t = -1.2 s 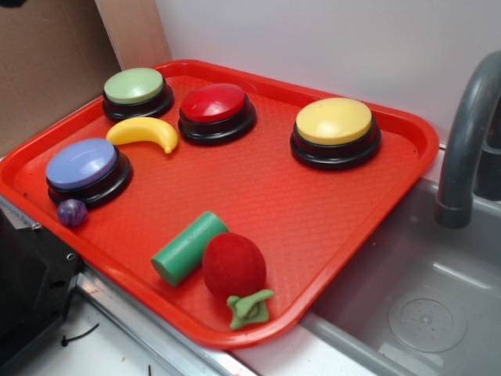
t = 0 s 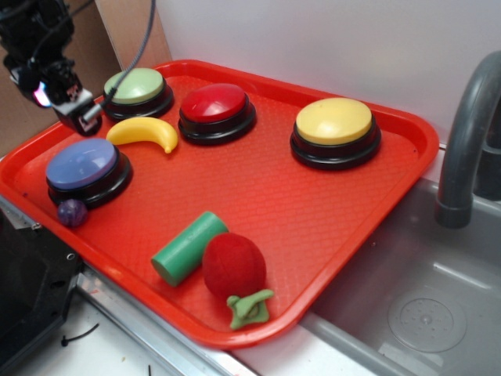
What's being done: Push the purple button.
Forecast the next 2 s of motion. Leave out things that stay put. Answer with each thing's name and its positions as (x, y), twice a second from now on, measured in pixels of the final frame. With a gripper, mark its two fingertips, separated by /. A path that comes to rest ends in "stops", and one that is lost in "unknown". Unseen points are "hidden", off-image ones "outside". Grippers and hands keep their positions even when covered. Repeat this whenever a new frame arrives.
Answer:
robot's right gripper: (57, 103)/(93, 124) (86, 144)/(120, 168) (74, 101)/(110, 124) (63, 79)/(103, 99) (52, 57)/(94, 74)

